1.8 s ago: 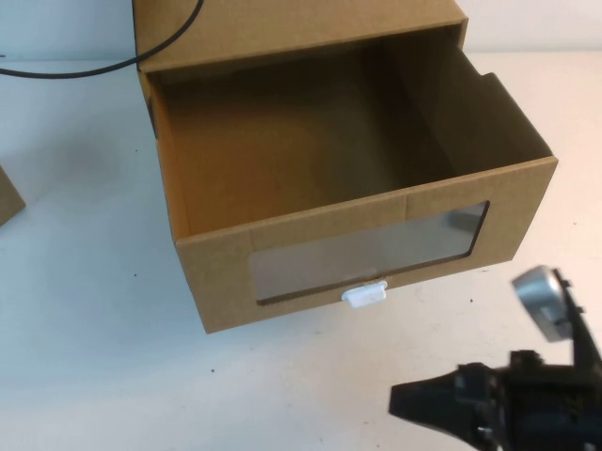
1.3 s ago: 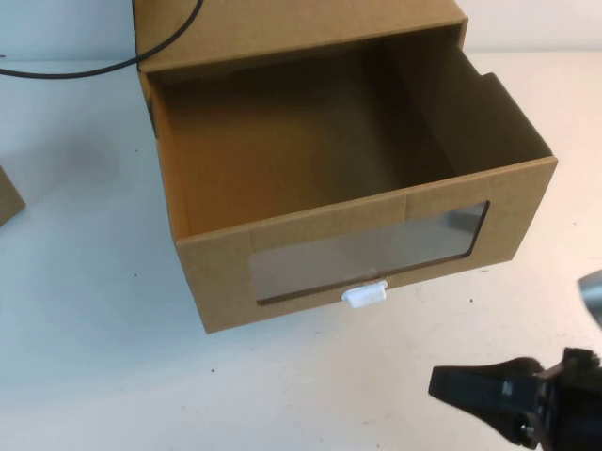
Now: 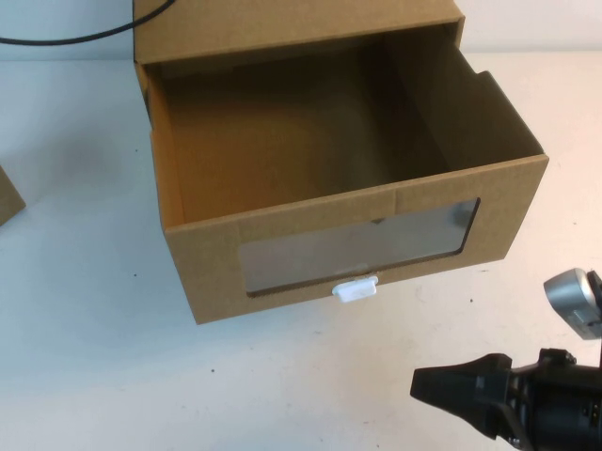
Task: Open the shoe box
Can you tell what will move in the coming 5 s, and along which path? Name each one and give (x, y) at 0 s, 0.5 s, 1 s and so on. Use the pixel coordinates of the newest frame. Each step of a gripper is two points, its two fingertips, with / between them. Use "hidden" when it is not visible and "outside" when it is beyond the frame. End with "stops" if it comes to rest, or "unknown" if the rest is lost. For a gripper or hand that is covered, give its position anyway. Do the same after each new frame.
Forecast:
robot's right gripper: (416, 382)/(433, 391) (471, 335)/(475, 336) outside outside (463, 295)/(463, 295) (452, 295)/(452, 295) outside outside outside outside outside

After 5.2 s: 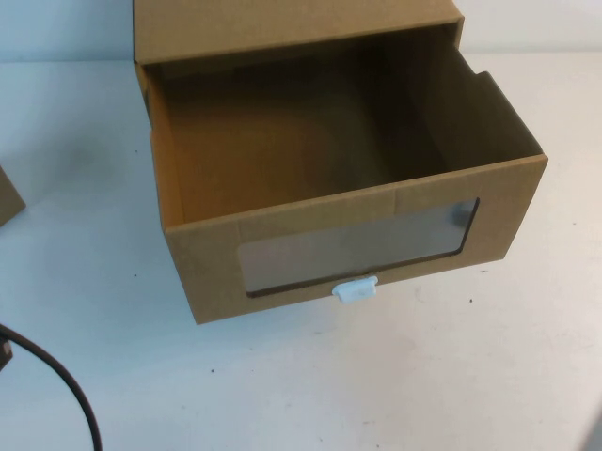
robot's left gripper: outside outside outside outside outside outside outside outside (9, 428)/(9, 428) stops

